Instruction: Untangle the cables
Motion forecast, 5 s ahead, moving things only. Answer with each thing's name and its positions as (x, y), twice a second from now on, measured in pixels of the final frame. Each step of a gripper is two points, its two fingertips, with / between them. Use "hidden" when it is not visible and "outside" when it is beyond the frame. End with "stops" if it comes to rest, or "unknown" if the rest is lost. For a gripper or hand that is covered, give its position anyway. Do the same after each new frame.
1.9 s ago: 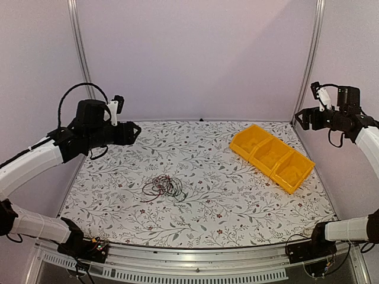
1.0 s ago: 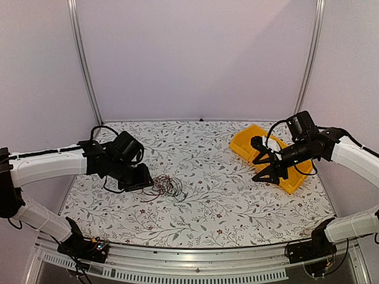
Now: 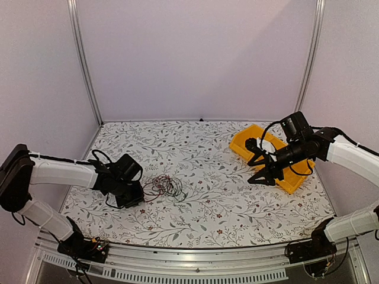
thick red cable: (156, 188) (160, 186) (168, 163) (179, 131) (178, 131) (179, 130) (179, 131) (179, 127) (216, 123) (227, 118) (234, 115)
thin red cable: (166, 184) (169, 183) (172, 178) stops
dark green cable: (173, 188) (175, 187) (178, 184) (179, 180) stops
robot's left gripper: (138, 203)/(144, 200) (144, 197)/(145, 197) (152, 140)/(153, 140) (163, 114)/(163, 113) (165, 104)/(165, 104) (163, 109)/(163, 109) (162, 107)/(162, 106) (161, 107)/(162, 106) (139, 99)/(139, 99) (134, 110)/(140, 104) (133, 127)/(141, 121)
robot's right gripper: (249, 182)/(249, 165) (248, 181)/(249, 164) (228, 149)/(227, 133) (184, 151)/(183, 134) (176, 148)/(179, 138) (181, 143)/(181, 143) (190, 160)/(189, 144) (179, 143)/(180, 140) (223, 131)/(223, 131) (236, 123)/(236, 123) (240, 118)/(240, 117)

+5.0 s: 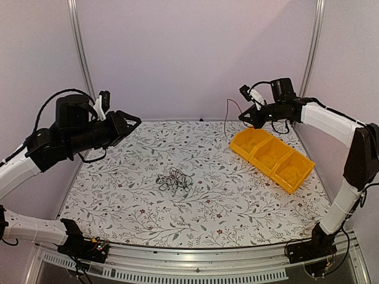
thick red cable: (235, 115) (250, 126) (253, 135) (251, 137) stops
robot's left gripper: (133, 127)/(141, 121) (134, 135)/(141, 129) (138, 141)/(145, 135) (143, 142)/(151, 136) (142, 141)/(151, 136) (143, 146)/(154, 141) (156, 167)/(168, 165) (143, 159)/(166, 162) (145, 141)/(167, 146) (167, 170)/(174, 170) (170, 170)/(175, 170)
robot's right gripper: (240, 118)/(240, 118) (251, 126)/(251, 125) (251, 131)/(252, 131) (246, 132)/(246, 132) (248, 130)/(254, 130) (254, 118)/(259, 115) (234, 132)/(240, 119) (229, 143)/(235, 129) (231, 145)/(234, 129) (236, 147)/(244, 132) (236, 152)/(243, 136)

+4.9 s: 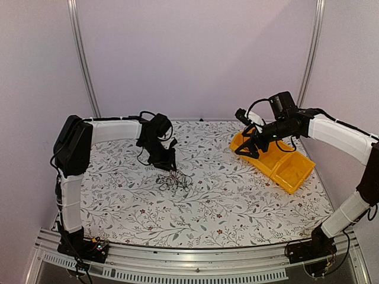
thin red cable: (174, 177) (174, 176) (168, 158) (163, 141) (166, 143) (170, 141) (172, 132) (173, 126) (175, 126) stops
dark green cable: (179, 180) (179, 180) (173, 170) (168, 167) (171, 177) (173, 183) (175, 189) (176, 193) stops
robot's left gripper: (170, 170)/(175, 170) (173, 169)/(175, 169) (172, 146)/(172, 146) (164, 129)/(165, 129) (171, 129)/(171, 129) (167, 142)/(171, 143) (160, 173)/(162, 173) (147, 146)/(157, 145) (163, 132)/(170, 131) (166, 138)/(174, 137) (175, 144)/(177, 144)
robot's right gripper: (236, 152)/(243, 135) (236, 154)/(243, 138) (232, 139)/(234, 129) (194, 123)/(195, 113) (176, 138)/(176, 133) (175, 134)/(175, 134) (179, 122)/(178, 121) (181, 118)/(181, 118) stops

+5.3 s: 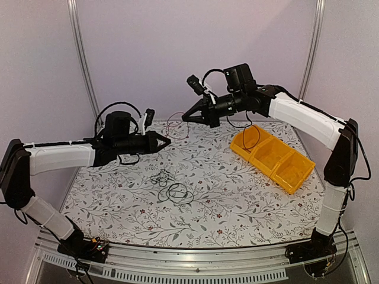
thin red cable: (177, 127) (175, 122) (160, 122) (150, 116) (163, 109) (173, 104) (180, 106) (206, 109) (231, 117) (234, 118) (241, 115)
robot's left gripper: (169, 142)/(169, 141) (135, 142)/(135, 142) (137, 133)/(138, 133) (138, 96)/(139, 96) (160, 89)/(160, 89) (167, 86)/(167, 86) (168, 87)/(168, 87) (127, 107)/(128, 107) (131, 119)/(133, 118) (133, 120)/(135, 118) (133, 123)/(136, 120)
robot's right gripper: (184, 119)/(184, 119) (204, 110)/(205, 110) (200, 115)/(201, 113) (200, 119)/(204, 112) (187, 133)/(189, 120) (185, 127)/(189, 115) (189, 118)/(189, 118) (222, 106)/(222, 106) (237, 104)/(238, 104) (239, 102)/(239, 102) (247, 101)/(247, 101)

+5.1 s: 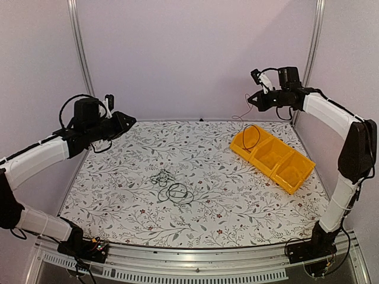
thin red cable: (242, 115) (252, 115) (250, 132) (246, 137) stops
dark green cable: (176, 193) (176, 193) (176, 193) (176, 193) (176, 193) (176, 193) (176, 193) (176, 193) (177, 192) (179, 187) (184, 163)
robot's left gripper: (133, 123)/(136, 121) (137, 126)/(140, 124) (137, 126)/(140, 124) (134, 128)/(138, 125) (132, 133)/(138, 129) (139, 147)/(145, 145) (166, 181)/(173, 181) (172, 179)/(179, 181) (172, 184)/(174, 185) (173, 177)/(173, 178) (178, 145)/(178, 145)
robot's right gripper: (248, 101)/(248, 101) (258, 100)/(258, 100) (254, 124)/(254, 123) (249, 134)/(250, 134) (248, 139)/(252, 137) (255, 123)/(260, 118) (229, 161)/(231, 152) (228, 162)/(230, 153) (228, 162)/(230, 153) (227, 163)/(229, 154) (204, 153)/(206, 142)

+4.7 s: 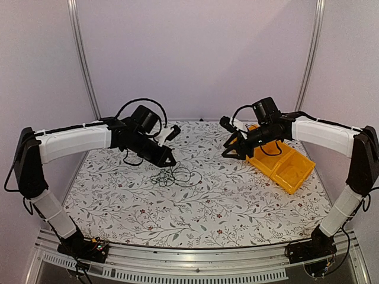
dark green cable: (182, 176) (185, 156) (187, 153) (187, 152) (191, 149) (200, 138) (206, 130) (219, 110) (248, 77) (255, 114) (268, 120)
robot's left gripper: (175, 164)/(175, 165) (178, 144)/(179, 144) (179, 138)/(180, 138) (176, 140)/(177, 140) (161, 166)/(165, 167) (176, 156)/(187, 160) (192, 151)/(202, 158) (197, 157)/(197, 157) (162, 187)/(163, 187) (162, 173)/(163, 173) (168, 167)/(170, 167)
robot's right gripper: (223, 155)/(225, 147) (201, 158)/(203, 149) (198, 156)/(201, 148) (196, 150)/(196, 150) (213, 121)/(213, 121) (217, 114)/(217, 114) (220, 113)/(220, 113) (221, 108)/(221, 108) (262, 66)/(262, 66) (270, 89)/(270, 89) (286, 93)/(286, 93)

